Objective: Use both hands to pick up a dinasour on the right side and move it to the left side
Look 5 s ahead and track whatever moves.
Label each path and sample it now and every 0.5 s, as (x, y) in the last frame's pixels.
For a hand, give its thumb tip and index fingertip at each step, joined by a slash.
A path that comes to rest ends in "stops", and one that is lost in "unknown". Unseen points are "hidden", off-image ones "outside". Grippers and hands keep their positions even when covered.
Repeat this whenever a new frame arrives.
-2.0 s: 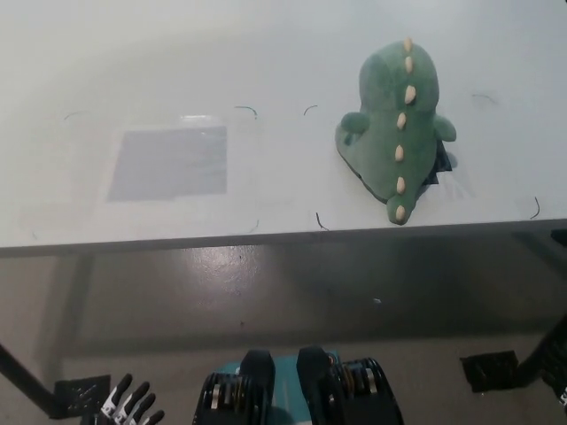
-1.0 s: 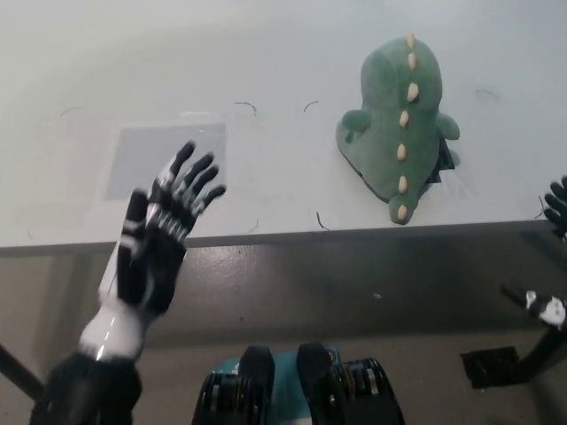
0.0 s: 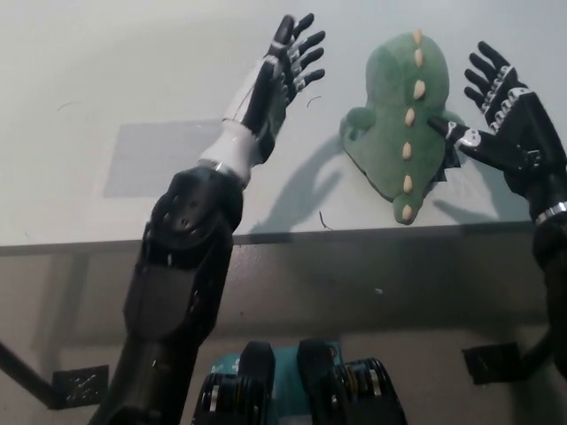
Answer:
green plush dinosaur: (396, 131) (401, 126) (406, 121) (402, 124) (400, 121) (397, 114) (396, 110) (394, 117) (380, 130) (355, 143) (309, 148)
left hand: (289, 18)/(311, 16) (308, 14)/(329, 32) (304, 37)/(321, 61) (303, 63)/(316, 87) (329, 91)/(335, 117) (346, 89)/(351, 115) (359, 86)/(364, 112) (357, 88)/(362, 113) (335, 99)/(341, 125) (307, 115)/(315, 140) (257, 128)/(267, 146)
right hand: (431, 121)/(481, 44) (415, 133)/(464, 69) (428, 145)/(477, 92) (446, 159)/(496, 108) (431, 155)/(478, 107) (411, 139)/(454, 98) (394, 129)/(436, 90) (384, 135)/(432, 95) (359, 153)/(418, 116) (330, 176)/(395, 135) (285, 185)/(349, 142)

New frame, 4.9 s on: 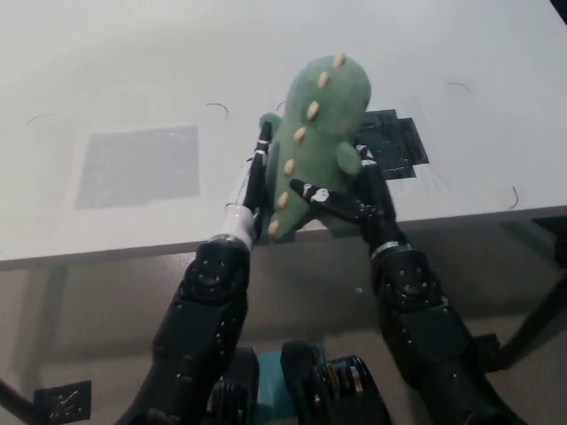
green plush dinosaur: (317, 147) (278, 153) (183, 182) (140, 198) (143, 197) (156, 177) (160, 165) (163, 165) stops
left hand: (267, 125)/(276, 146) (219, 138)/(230, 146) (117, 171)/(130, 176) (76, 191)/(89, 199) (76, 190)/(91, 196) (82, 163)/(100, 169) (89, 147)/(105, 157) (89, 147)/(107, 153) (72, 155)/(92, 151) (36, 182)/(58, 167) (16, 251)/(42, 228)
right hand: (292, 183)/(357, 142) (253, 191)/(319, 143) (172, 237)/(223, 168) (133, 257)/(179, 181) (135, 254)/(182, 180) (145, 233)/(194, 165) (150, 221)/(198, 156) (172, 216)/(206, 149) (207, 208)/(229, 139) (253, 205)/(282, 135) (311, 246)/(338, 166)

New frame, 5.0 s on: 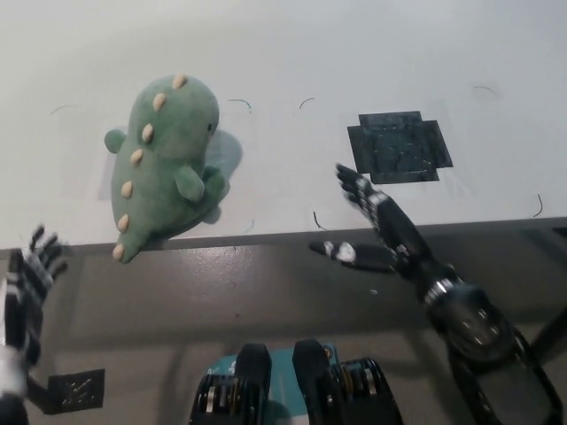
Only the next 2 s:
left hand: (16, 251)/(42, 228) (50, 321)/(80, 293) (74, 358)/(106, 320) (86, 368)/(118, 326) (92, 375)/(125, 329)
right hand: (311, 246)/(338, 166) (382, 307)/(414, 223) (416, 358)/(448, 267) (438, 386)/(473, 295) (451, 404)/(488, 312)

